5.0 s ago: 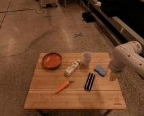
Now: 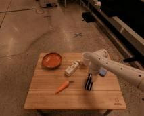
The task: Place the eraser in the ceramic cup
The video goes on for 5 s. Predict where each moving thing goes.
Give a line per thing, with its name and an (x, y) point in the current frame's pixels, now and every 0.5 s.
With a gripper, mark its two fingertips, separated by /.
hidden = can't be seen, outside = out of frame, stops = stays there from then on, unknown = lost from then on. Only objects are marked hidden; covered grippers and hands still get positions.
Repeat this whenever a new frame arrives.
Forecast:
robot's right gripper: (92, 84)/(86, 75) (91, 84)/(86, 74) (91, 83)/(86, 74) (91, 83)/(86, 74) (90, 83)/(85, 74) (90, 83)/(85, 74) (90, 83)/(85, 74) (91, 83)/(84, 72) (93, 84)/(85, 73) (95, 85)/(86, 74) (94, 86)/(84, 75)

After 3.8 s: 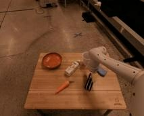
black eraser with white stripes: (90, 82) (90, 82) (90, 82) (90, 80) (91, 78) (92, 75) (93, 73) (93, 70) (94, 68) (95, 66) (96, 63)
robot's right gripper: (92, 83)/(84, 72) (95, 85)/(86, 74) (95, 86)/(85, 75) (93, 86)/(83, 76) (91, 84)/(84, 77) (90, 82)/(86, 78) (89, 79)/(87, 77) (91, 76)/(89, 74) (92, 72)/(90, 70) (93, 67)/(91, 65) (96, 63)/(94, 61)

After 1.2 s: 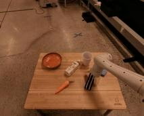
black eraser with white stripes: (90, 82) (91, 79) (91, 77) (92, 74) (93, 72) (94, 70) (95, 67) (95, 65) (96, 62) (97, 60) (98, 57)
robot's right gripper: (94, 86)/(84, 75) (92, 85)/(84, 77) (91, 84)/(84, 77) (89, 80)/(87, 77) (90, 78)/(88, 75) (91, 76)/(89, 73) (92, 70)/(90, 67) (94, 66)/(92, 64) (97, 63)/(95, 60) (98, 60)/(96, 58) (98, 59)/(97, 57)

